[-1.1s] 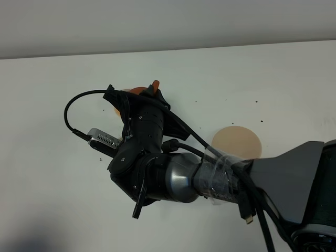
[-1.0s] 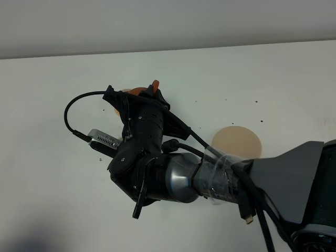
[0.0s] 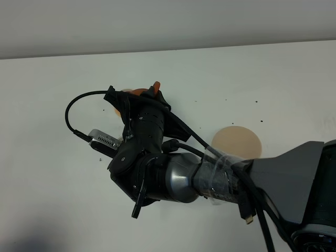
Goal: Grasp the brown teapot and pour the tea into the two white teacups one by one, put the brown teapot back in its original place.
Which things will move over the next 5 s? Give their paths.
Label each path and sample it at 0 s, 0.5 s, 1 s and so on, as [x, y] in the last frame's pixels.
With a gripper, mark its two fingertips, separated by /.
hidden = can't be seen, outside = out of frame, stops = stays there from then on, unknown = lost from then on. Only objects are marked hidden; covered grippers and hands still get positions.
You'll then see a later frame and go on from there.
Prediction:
brown teapot: [142, 107] [151, 113] [168, 123] [167, 135] [173, 132] [207, 110] [235, 118] [240, 136] [241, 142] stops
black robot gripper: [152, 87]/[160, 91] [167, 96]/[173, 103] [189, 124]/[193, 121] [191, 143]/[194, 137] [195, 143]/[199, 136] [226, 126]/[232, 119] [250, 137]/[257, 131] [254, 155]/[260, 150] [254, 162]/[261, 157] [253, 164]/[264, 155] [283, 184]/[296, 174]

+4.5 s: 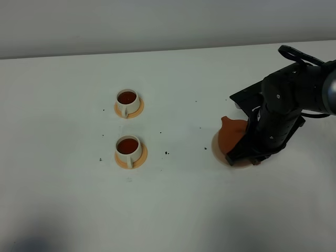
black robot gripper: [253, 164]/[264, 155] [284, 184]/[298, 175] [311, 202]/[326, 191] outside outside outside outside outside outside outside outside

